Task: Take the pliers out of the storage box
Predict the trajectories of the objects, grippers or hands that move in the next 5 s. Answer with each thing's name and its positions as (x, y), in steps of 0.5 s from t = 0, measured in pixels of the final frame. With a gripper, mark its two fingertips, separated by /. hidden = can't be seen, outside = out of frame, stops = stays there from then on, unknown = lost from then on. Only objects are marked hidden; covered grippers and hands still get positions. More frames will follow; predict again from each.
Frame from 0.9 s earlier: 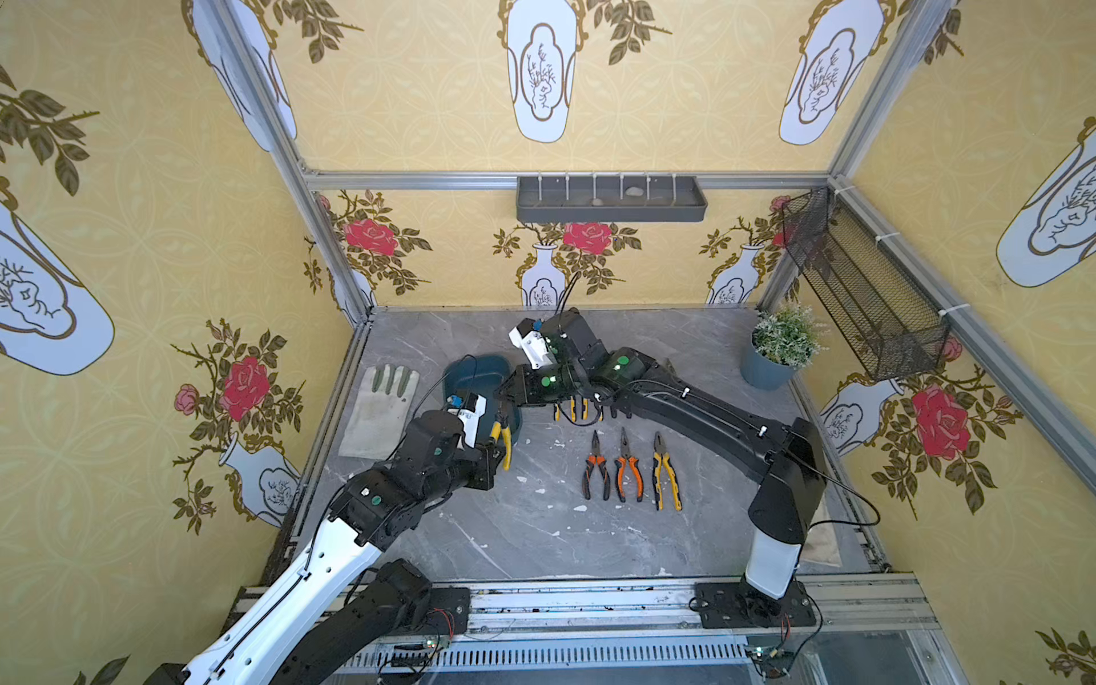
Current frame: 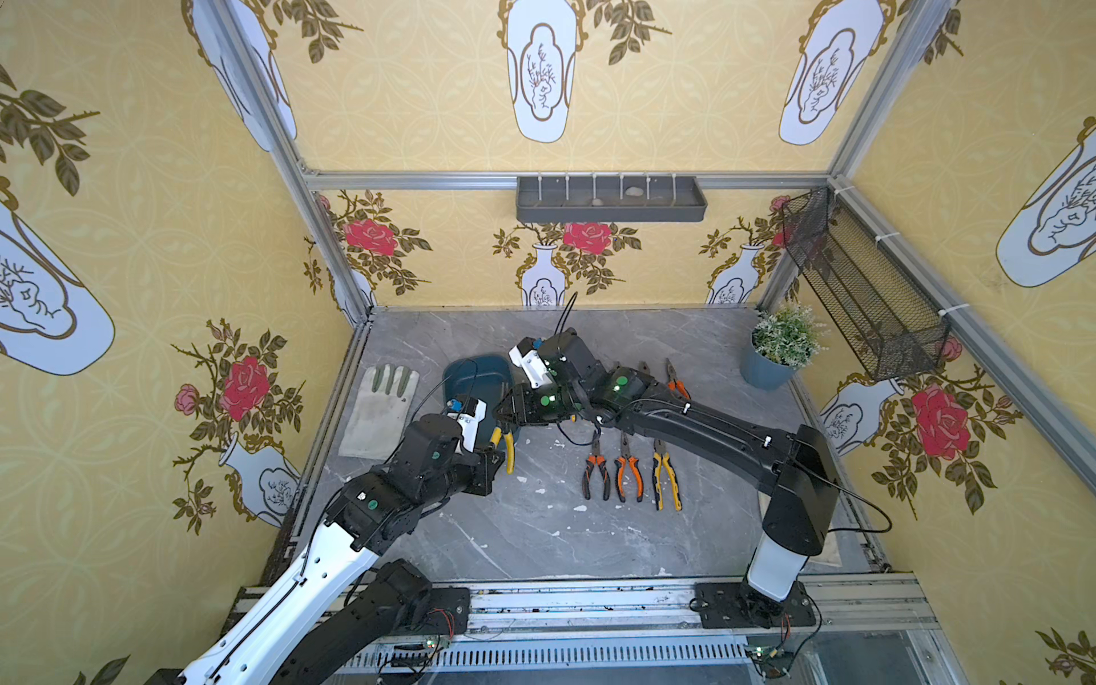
yellow-handled pliers: (504, 442) (510, 439) (634, 393) (672, 423) (695, 465) stops
robot's left gripper: (498, 454)/(503, 455) (491, 448)/(511, 451) (480, 434)/(522, 437) (512, 419)/(551, 423) (516, 417)/(555, 421) (516, 418)/(555, 421) (516, 419)/(554, 422) (495, 415)/(535, 414) (385, 422)/(428, 396) (380, 431)/(426, 420) (384, 430)/(430, 424)
robot's right gripper: (492, 414)/(502, 414) (495, 407)/(500, 407) (616, 349)/(624, 349) (697, 446)/(705, 446) (691, 452)/(699, 452) (690, 454)/(698, 454) (688, 456)/(697, 455) (683, 435)/(708, 434) (706, 371)/(753, 380) (716, 389)/(762, 398) (738, 400)/(783, 413)

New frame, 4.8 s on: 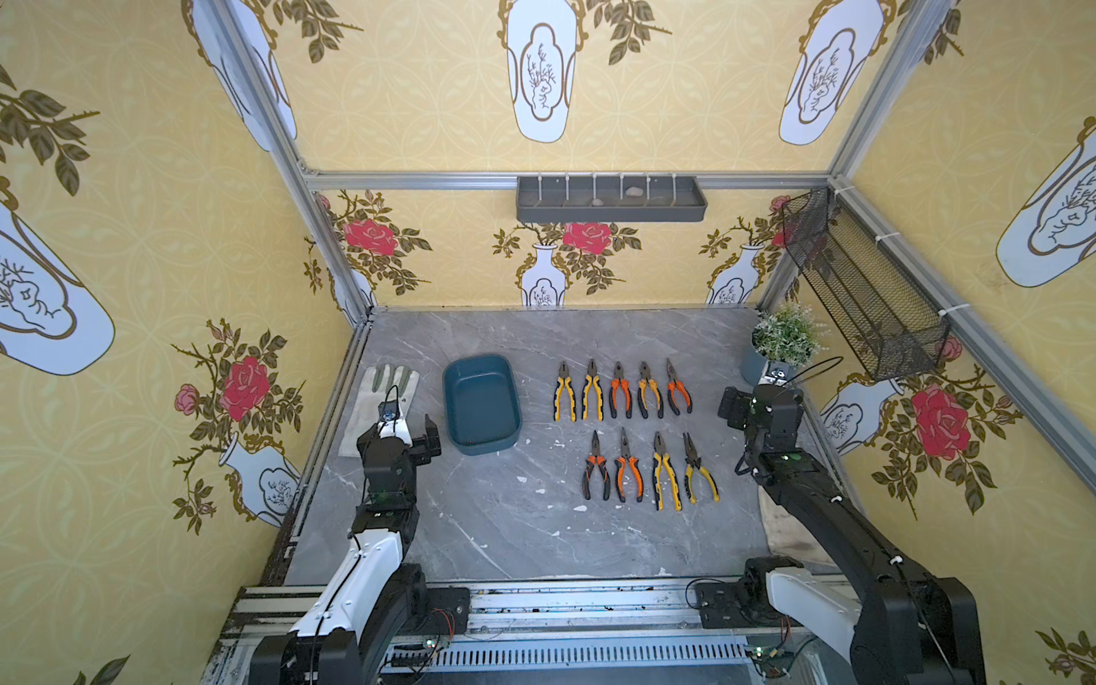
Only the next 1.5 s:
robot's left gripper: (379, 425)/(426, 418) (394, 416)/(437, 413) (404, 406)/(446, 407) (398, 406)/(440, 403)
robot's right gripper: (734, 390)/(780, 402) (730, 410)/(773, 425) stops

